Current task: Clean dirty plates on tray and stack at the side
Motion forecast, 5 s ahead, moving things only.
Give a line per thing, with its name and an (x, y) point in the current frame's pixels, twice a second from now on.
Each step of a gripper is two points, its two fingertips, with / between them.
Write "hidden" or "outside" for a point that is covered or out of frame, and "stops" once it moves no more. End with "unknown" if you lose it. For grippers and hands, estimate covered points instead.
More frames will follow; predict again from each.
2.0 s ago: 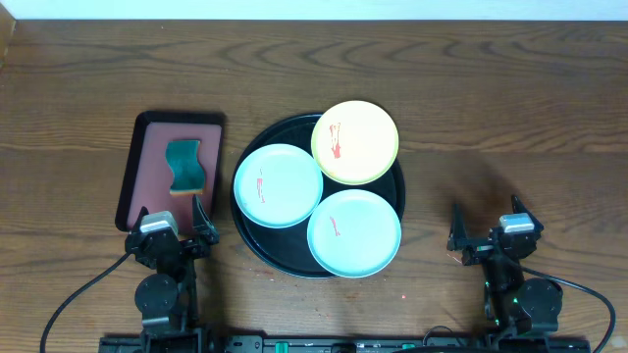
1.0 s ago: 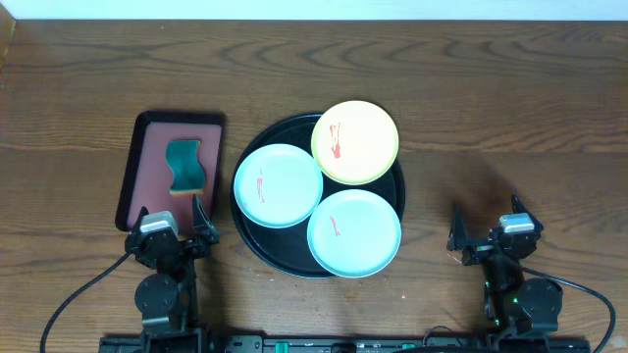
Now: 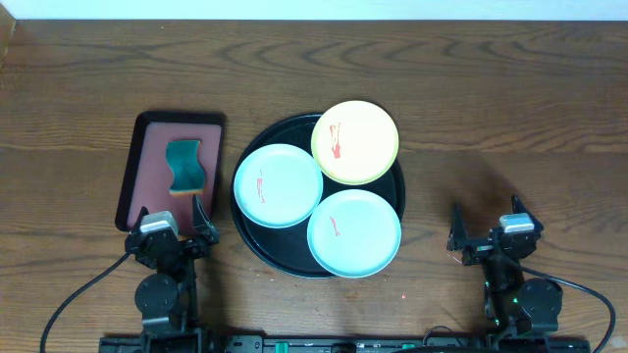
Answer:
robot's left gripper: (147, 208)/(195, 198) (147, 208)/(195, 198) (147, 208)/(195, 198) (147, 208)/(195, 198) (155, 206)/(202, 199) (138, 163)/(191, 156) (141, 142)/(194, 135) (142, 140)/(194, 132) (109, 157)/(160, 139) (113, 163)/(162, 146) (105, 159)/(154, 142)
robot's right gripper: (456, 204)/(510, 197) (456, 204)/(510, 197) (456, 204)/(510, 197) (457, 202)/(511, 195) (456, 201)/(511, 194) (459, 167)/(517, 154) (441, 138)/(492, 126) (412, 112)/(452, 107) (344, 136)/(384, 137) (311, 179)/(332, 178) (311, 182)/(323, 182)

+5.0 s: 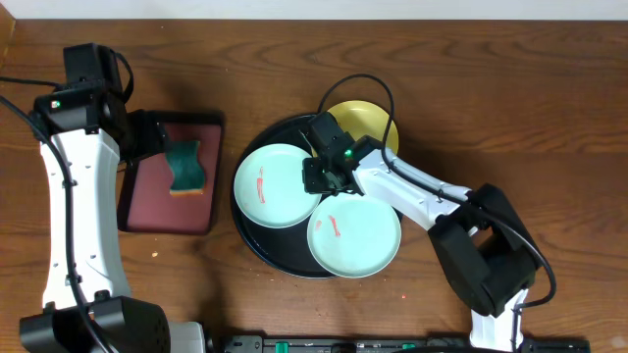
robot's left gripper: (105, 159)/(154, 142) (116, 164)/(162, 149) (139, 166)/(177, 156) (164, 169)/(192, 163) (167, 166)/(194, 159) (165, 167)/(198, 159) (171, 162)/(196, 156) (184, 164)/(187, 164) (170, 171)/(196, 164) (174, 175)/(194, 168) (181, 175)/(184, 175)

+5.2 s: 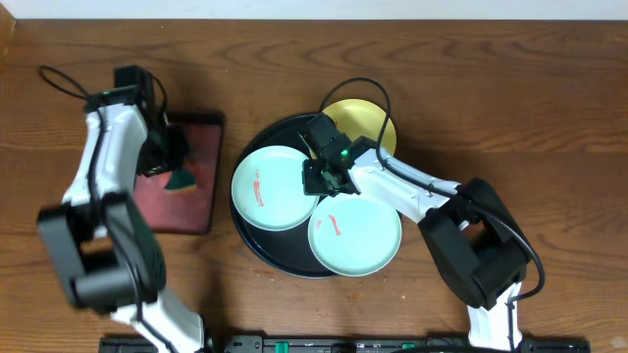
green sponge: (178, 168) (213, 166) (245, 179) (266, 189) (270, 190) (270, 188) (269, 185) (267, 183) (244, 175) (207, 164) (177, 156)
robot's left gripper: (176, 167)/(178, 166) (202, 154)/(205, 153) (251, 176)/(254, 175) (278, 189)/(281, 189) (253, 187)/(256, 186) (272, 186)/(275, 186) (251, 193)/(253, 192) (283, 185)/(285, 185) (238, 172)/(241, 171) (203, 148)/(206, 147) (167, 151)/(170, 149)
robot's right gripper: (317, 185)/(317, 185) (317, 184)/(317, 184) (317, 184)/(317, 184) (319, 183)/(319, 183) (319, 183)/(319, 183) (319, 184)/(319, 184) (319, 184)/(319, 184) (318, 184)/(318, 184) (318, 185)/(318, 185) (317, 184)/(317, 184) (325, 159)/(325, 159)

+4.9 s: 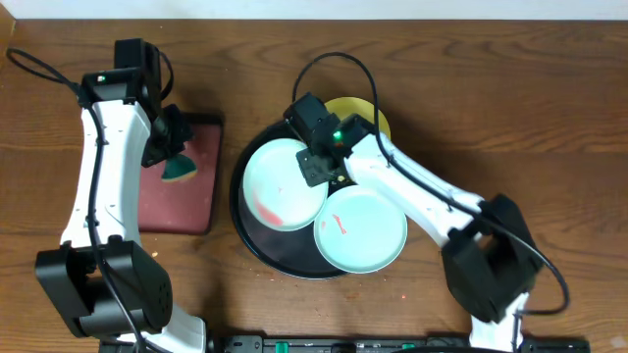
green sponge: (177, 156) (177, 155) (177, 154) (177, 154) (185, 151) (194, 147) (199, 144) (204, 141) stops
light blue plate: (286, 184) (286, 164) (286, 143) (282, 157) (346, 139) (400, 135) (424, 158) (447, 181) stops
robot's left gripper: (168, 151)/(171, 149) (167, 150)/(170, 148) (167, 149)/(170, 148) (167, 149)/(170, 148) (172, 148)/(174, 147) (197, 138)/(200, 137) (197, 136)/(200, 135) (197, 135)/(200, 134) (197, 129)/(200, 128) stops
robot's right gripper: (322, 167)/(322, 167) (320, 143)/(320, 143) (320, 138)/(320, 138) (312, 152)/(312, 152) (375, 126)/(375, 126) (505, 141)/(505, 141) (500, 178)/(500, 178) (491, 196)/(495, 198) (450, 168)/(461, 172) (400, 220)/(418, 220) (400, 228)/(403, 228)

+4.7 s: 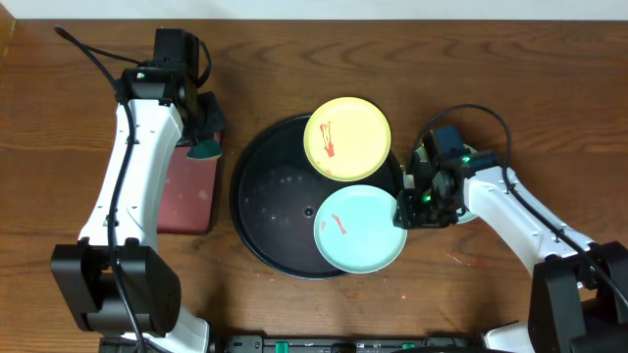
green sponge: (203, 136) (203, 136) (203, 136) (209, 138) (215, 145) (242, 173) (276, 207) (283, 228) (288, 230) (286, 225) (287, 223)
light blue plate: (360, 228) (354, 236) (311, 215) (310, 221) (305, 223) (300, 222) stops
robot's left gripper: (197, 128)/(200, 128) (197, 128)/(200, 128) (197, 129)/(200, 128) (200, 129)/(204, 128) (210, 131)/(213, 131) (234, 165)/(237, 164) (276, 212)/(278, 211) (298, 224)/(301, 223) (277, 230)/(280, 229) (290, 211)/(293, 212) (283, 228)/(286, 228)
robot's right gripper: (397, 223)/(414, 223) (399, 230)/(399, 230) (356, 207)/(356, 207) (343, 215)/(357, 215) (340, 212)/(347, 212) stops

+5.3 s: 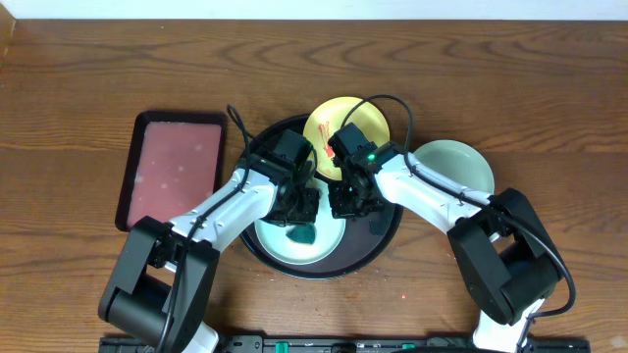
green sponge: (300, 222) (287, 228) (280, 222) (268, 203) (239, 167) stops
light blue plate: (299, 220) (300, 221) (299, 221) (301, 217) (312, 205) (341, 182) (341, 157) (342, 172) (343, 187) (392, 163) (459, 173)
robot's left gripper: (306, 219)/(309, 219) (273, 222)/(276, 222) (301, 220)/(304, 220) (265, 194)/(267, 193) (233, 158)/(235, 156) stops
robot's right gripper: (343, 213)/(343, 213) (342, 213)/(342, 213) (342, 213)/(342, 213) (342, 214)/(342, 214) (352, 195)/(352, 195) (380, 170)/(380, 170) (381, 161)/(381, 161) (384, 159)/(384, 159) (384, 175)/(384, 175) (443, 160)/(443, 160) (507, 179)/(507, 179)

